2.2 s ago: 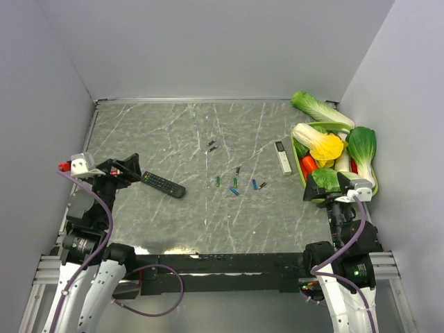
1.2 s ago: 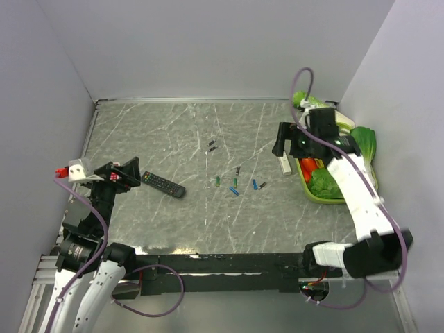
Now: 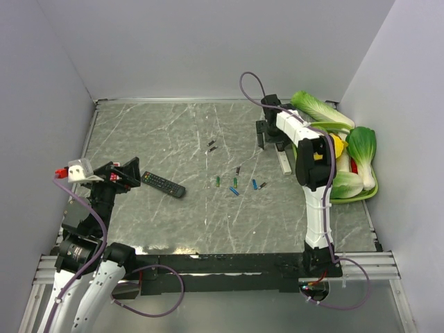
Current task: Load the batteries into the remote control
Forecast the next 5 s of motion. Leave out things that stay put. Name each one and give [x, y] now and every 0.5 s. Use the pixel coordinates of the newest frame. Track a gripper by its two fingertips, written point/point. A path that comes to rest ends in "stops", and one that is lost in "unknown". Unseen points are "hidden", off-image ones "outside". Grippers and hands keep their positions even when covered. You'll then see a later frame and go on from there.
white remote control: [283, 157] [273, 161] [263, 165] [253, 168] [233, 175] [216, 181] [201, 185] [189, 186] [183, 186] [182, 185] [190, 175]
white battery cover: hidden hidden hidden hidden [234, 176] [217, 183] [202, 186] [189, 186] [183, 186] [182, 185] [191, 175]
robot's left gripper: [112, 162]/[136, 157] [112, 162]/[136, 157] [112, 162]/[136, 157] [132, 157]/[155, 158] [185, 166]/[195, 169] [206, 176]/[212, 181] [210, 181]/[212, 183] [189, 182]/[191, 180] [184, 183]/[186, 180] [184, 183]/[186, 180] [173, 174]/[180, 173]
robot's right gripper: [265, 148]/[284, 146] [266, 153]/[283, 152] [268, 161]/[273, 161] [261, 152]/[267, 151] [223, 157]/[227, 155] [204, 161]/[206, 158] [196, 169]/[197, 167] [197, 181]/[209, 169] [184, 198]/[198, 183] [190, 194]/[193, 191] [199, 188]/[204, 183]

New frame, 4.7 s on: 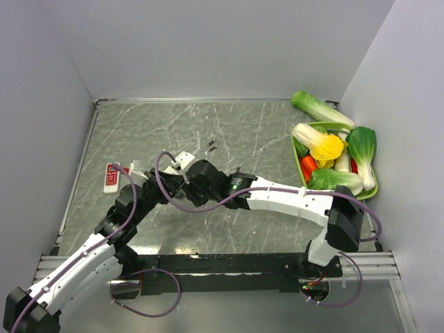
white remote control: [182, 185] [195, 170] [196, 177] [190, 184] [187, 189] [185, 189] [185, 189] [186, 192] [187, 194] [190, 193] [193, 192]
white battery cover: [182, 185] [196, 170] [197, 176] [192, 183] [189, 188] [187, 188] [187, 189] [188, 191] [189, 193] [192, 192] [196, 191]
robot's left gripper: [181, 183]/[188, 176] [173, 176]/[179, 179] [183, 178]/[184, 195] [184, 177]/[185, 193] [186, 185]/[185, 189] [183, 185]/[183, 188] [183, 185]/[182, 190] [182, 183]/[181, 190] [180, 184]/[180, 189] [184, 186]/[185, 191] [187, 183]/[187, 186]
robot's right gripper: [189, 195]/[194, 190] [203, 184]/[209, 178] [203, 193]/[207, 187] [198, 199]/[201, 192] [195, 202]/[198, 195] [193, 203]/[196, 196] [193, 204]/[195, 197] [194, 207]/[197, 200] [195, 208]/[197, 201] [204, 206]/[206, 199] [202, 205]/[204, 199]

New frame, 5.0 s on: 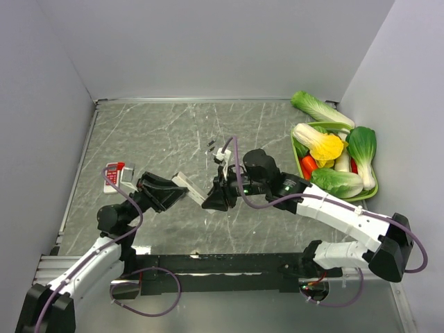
white remote control: [194, 192] [190, 190] [187, 187] [187, 187] [188, 187] [189, 187] [190, 187] [196, 204] [203, 232] [205, 245] [205, 245]
white battery cover: [196, 191] [192, 189] [189, 187] [191, 185] [193, 183] [195, 181] [197, 179] [204, 185] [211, 185] [238, 184] [276, 186]
robot's left gripper: [187, 183]/[187, 187] [181, 178]/[182, 181] [181, 179]/[182, 182] [181, 179]/[182, 182] [181, 180]/[182, 183] [182, 180]/[183, 184] [179, 179]/[181, 182] [174, 173]/[174, 173] [173, 174]/[176, 175] [155, 172]/[170, 167] [141, 164]/[163, 163]
robot's right gripper: [202, 205]/[204, 200] [197, 200]/[199, 194] [197, 206]/[201, 198] [200, 206]/[202, 201] [201, 206]/[204, 200] [204, 206]/[206, 200] [206, 200]/[209, 194] [215, 203]/[219, 199] [213, 204]/[217, 200] [245, 193]/[251, 192] [273, 197]/[279, 197]

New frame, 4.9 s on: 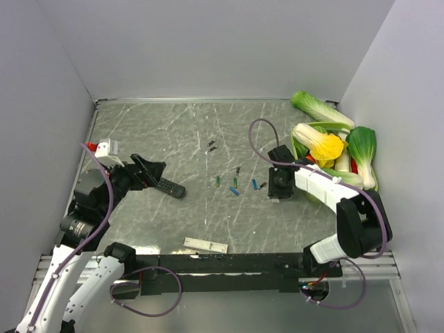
white remote control: [205, 245] [205, 245] [205, 245] [205, 245] [205, 238] [204, 227] [202, 216] [202, 210] stops
robot's left gripper: [142, 164]/[164, 162] [133, 169]/[157, 167] [125, 168]/[150, 165] [115, 169]/[141, 165] [115, 169]/[140, 164] [115, 168]/[140, 164] stops
robot's right gripper: [272, 197]/[279, 198] [273, 200]/[285, 200] [240, 208]/[259, 197] [203, 246]/[210, 226] [202, 249]/[206, 232] [205, 244]/[206, 238] [200, 218]/[202, 211] [201, 215]/[202, 206] [201, 204]/[210, 184] [223, 171]/[240, 164] [230, 178]/[237, 176]

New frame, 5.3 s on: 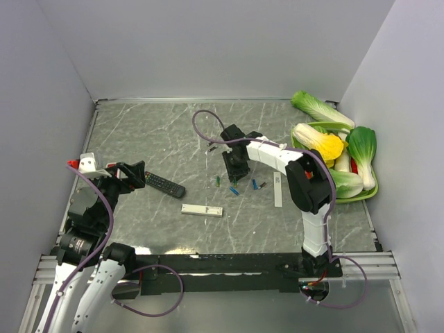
robot's left gripper: [117, 165]/[142, 161] [118, 165]/[143, 161] [122, 165]/[147, 162] [156, 199]/[176, 190] [168, 213]/[187, 206] [180, 210]/[192, 207] [185, 207]/[191, 205] stops
robot's right gripper: [231, 180]/[237, 179] [233, 181]/[237, 180] [234, 180]/[235, 180] [215, 184]/[216, 183] [206, 193]/[206, 192] [205, 197]/[206, 196] [210, 208]/[210, 207] [211, 209]/[211, 207] [213, 210]/[213, 209] [212, 213]/[214, 210] [212, 217]/[216, 207]

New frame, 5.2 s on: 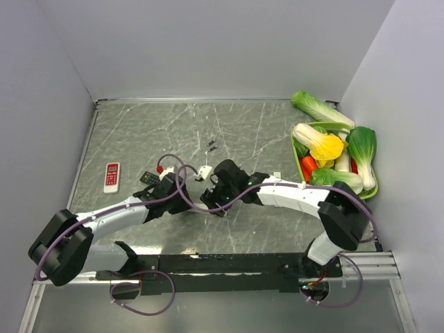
robot's right gripper: [210, 212]/[217, 199] [207, 206]/[222, 197] [209, 207]/[224, 201] [210, 209]/[225, 204] [210, 212]/[225, 206] [210, 207]/[221, 198] [209, 204]/[211, 201] [207, 208]/[209, 204] [207, 208]/[209, 205] stops

